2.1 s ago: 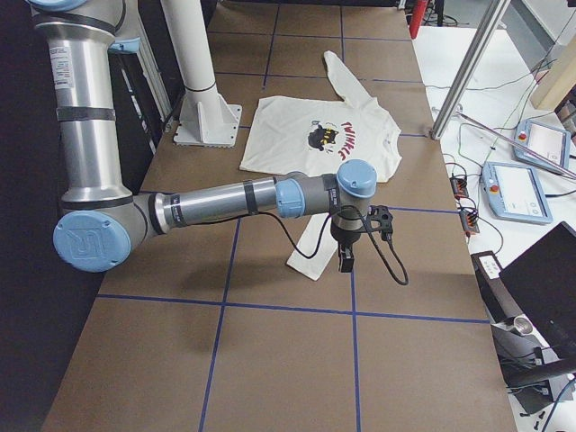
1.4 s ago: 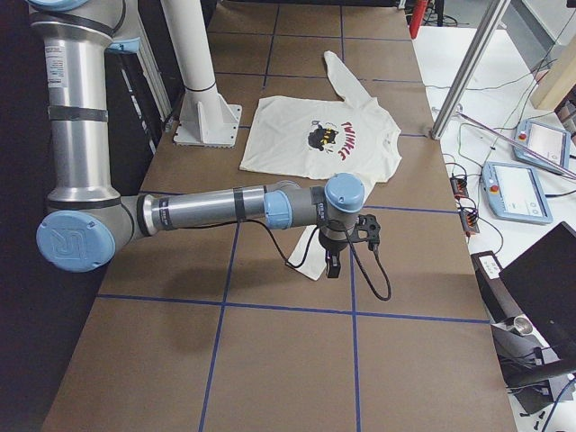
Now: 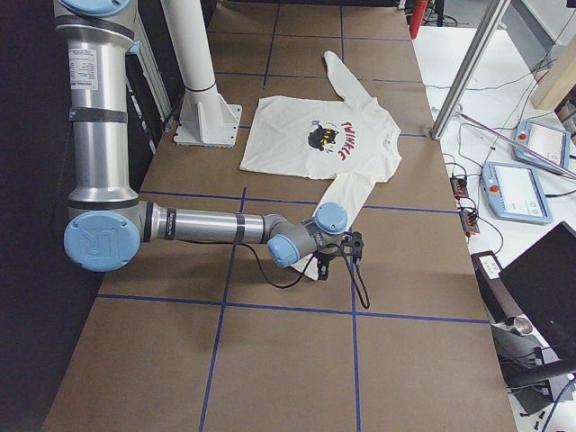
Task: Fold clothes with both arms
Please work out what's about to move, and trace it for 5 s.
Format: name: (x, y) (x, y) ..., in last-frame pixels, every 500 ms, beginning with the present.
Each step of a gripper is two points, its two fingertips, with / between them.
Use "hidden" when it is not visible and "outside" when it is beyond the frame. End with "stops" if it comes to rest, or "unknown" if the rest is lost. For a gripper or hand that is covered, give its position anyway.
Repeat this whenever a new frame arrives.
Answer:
robot's left gripper: outside outside outside outside outside outside outside outside outside outside/(328, 2) (336, 28)/(335, 33)
robot's right gripper: (322, 255)/(321, 275) (320, 264)/(320, 282) (317, 271)/(316, 283) (318, 273)/(318, 273) (333, 219)/(333, 219) (345, 134)/(345, 134) (339, 93)/(339, 93) (336, 86)/(336, 87) (342, 87)/(342, 87) (349, 68)/(345, 79) (356, 69)/(349, 87)

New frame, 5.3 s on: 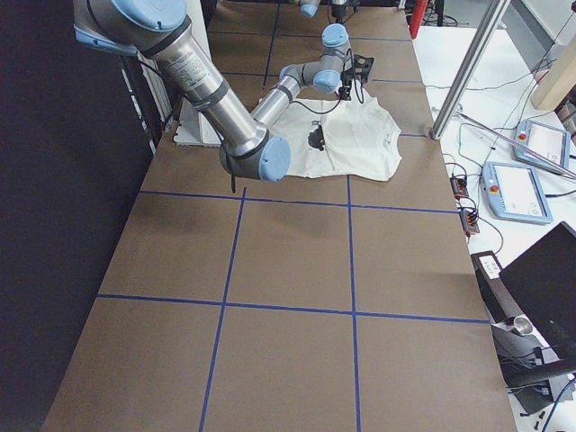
robot's left gripper: (338, 39)/(338, 45) (336, 50)/(335, 55) (333, 55)/(333, 58) (335, 56)/(335, 56) (341, 55)/(341, 55) (349, 79)/(349, 79) (345, 121)/(345, 121) (330, 150)/(330, 150) (335, 142)/(337, 144) (335, 95)/(336, 96) (331, 76)/(332, 78)
robot's right gripper: (355, 82)/(348, 101) (350, 88)/(343, 108) (349, 88)/(342, 109) (348, 89)/(341, 109) (351, 99)/(345, 120) (349, 127)/(345, 149) (345, 152)/(342, 176) (343, 167)/(340, 192) (341, 163)/(338, 187) (314, 149)/(306, 170) (272, 148)/(263, 163)

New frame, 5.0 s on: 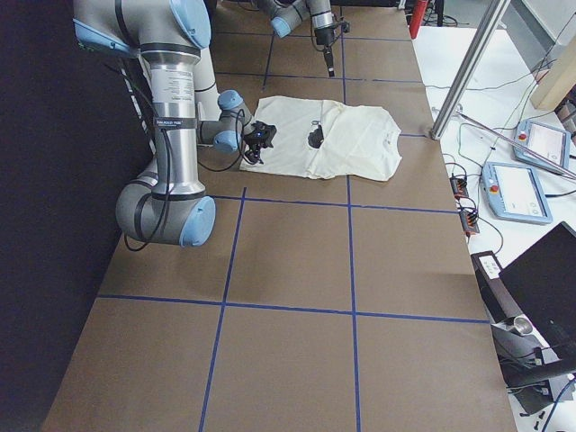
robot's left gripper: (331, 76)/(332, 78) (331, 76)/(332, 78) (331, 76)/(331, 78) (331, 77)/(331, 79) (326, 74)/(327, 77) (300, 78)/(303, 81) (280, 88)/(282, 92) (262, 99)/(263, 104) (257, 105)/(258, 109) (258, 102)/(258, 102) (274, 86)/(274, 86)
robot's right gripper: (272, 148)/(263, 163) (255, 155)/(247, 167) (248, 161)/(240, 171) (245, 167)/(241, 172) (242, 167)/(241, 167) (241, 171)/(241, 172) (242, 175)/(241, 175) (241, 175)/(241, 175) (241, 174)/(241, 175) (242, 171)/(242, 172) (258, 154)/(258, 155)

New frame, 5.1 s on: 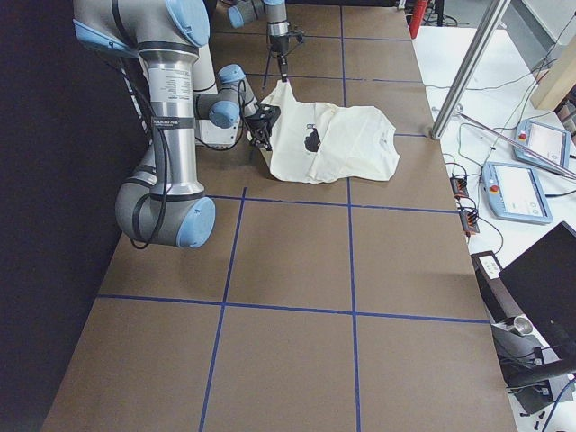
white long-sleeved shirt: (328, 140) (338, 141) (348, 141) (357, 141) (357, 141) (357, 141) (357, 141) (357, 141) (357, 141) (357, 141) (350, 143)
robot's left gripper: (283, 83)/(283, 83) (324, 87)/(324, 87) (355, 94)/(355, 94) (366, 96)/(366, 96) (370, 99)/(371, 99) (373, 95)/(375, 98) (372, 84)/(375, 86) stops
robot's right gripper: (269, 151)/(268, 151) (324, 153)/(324, 153) (370, 166)/(370, 166) (383, 170)/(383, 170) (385, 171)/(385, 171) (381, 161)/(379, 166) (354, 152)/(348, 164) (338, 163)/(330, 174) (333, 172)/(325, 182) (326, 177)/(325, 179) (319, 171)/(319, 171)

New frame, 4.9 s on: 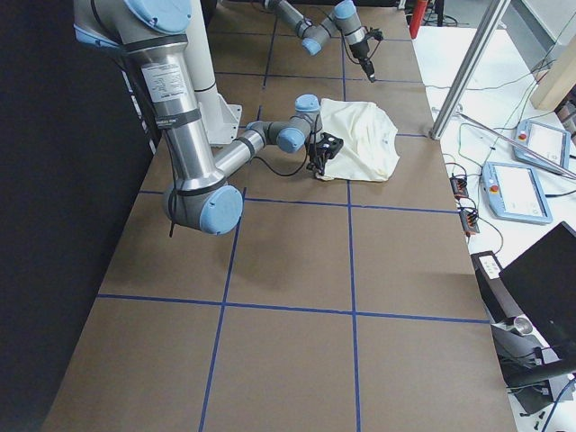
white long-sleeved shirt: (356, 141) (334, 146) (311, 151) (288, 155) (287, 156) (287, 156) (287, 156) (296, 151) (310, 143) (319, 140) (328, 138)
robot's left gripper: (371, 80)/(373, 82) (370, 79)/(373, 81) (363, 78)/(365, 79) (333, 89)/(336, 90) (312, 106)/(316, 108) (311, 110)/(316, 113) (313, 114)/(316, 116) (318, 113)/(318, 113) (342, 103)/(342, 103) (380, 105)/(381, 105) (380, 100)/(383, 101)
robot's right gripper: (321, 175)/(321, 175) (295, 153)/(295, 153) (235, 134)/(235, 135) (249, 129)/(240, 141) (290, 132)/(278, 150) (298, 136)/(287, 153) (299, 136)/(287, 154) (299, 137)/(287, 154) (299, 137)/(288, 154) (302, 134)/(290, 152) (308, 129)/(297, 146)

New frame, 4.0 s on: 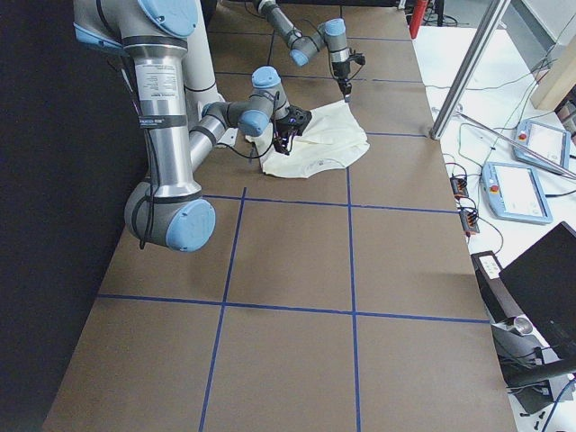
white long-sleeved shirt: (311, 142) (319, 140) (328, 138) (335, 136) (335, 136) (335, 136) (335, 136) (333, 137) stops
robot's left gripper: (344, 103)/(344, 103) (382, 105)/(382, 105) (379, 99)/(381, 100) (357, 82)/(358, 82) (354, 78)/(356, 78) (354, 78)/(356, 78) (354, 78)/(356, 78) (354, 79)/(356, 79) (354, 79)/(356, 79) (354, 78)/(356, 78) (351, 74)/(353, 74)
robot's right gripper: (299, 137)/(288, 154) (302, 134)/(290, 152) (309, 128)/(298, 146) (315, 122)/(306, 139) (303, 128)/(300, 140) (291, 137)/(291, 144) (288, 145)/(288, 146) (288, 149)/(288, 149) (284, 161)/(284, 161) (284, 149)/(284, 158) (285, 142)/(285, 153)

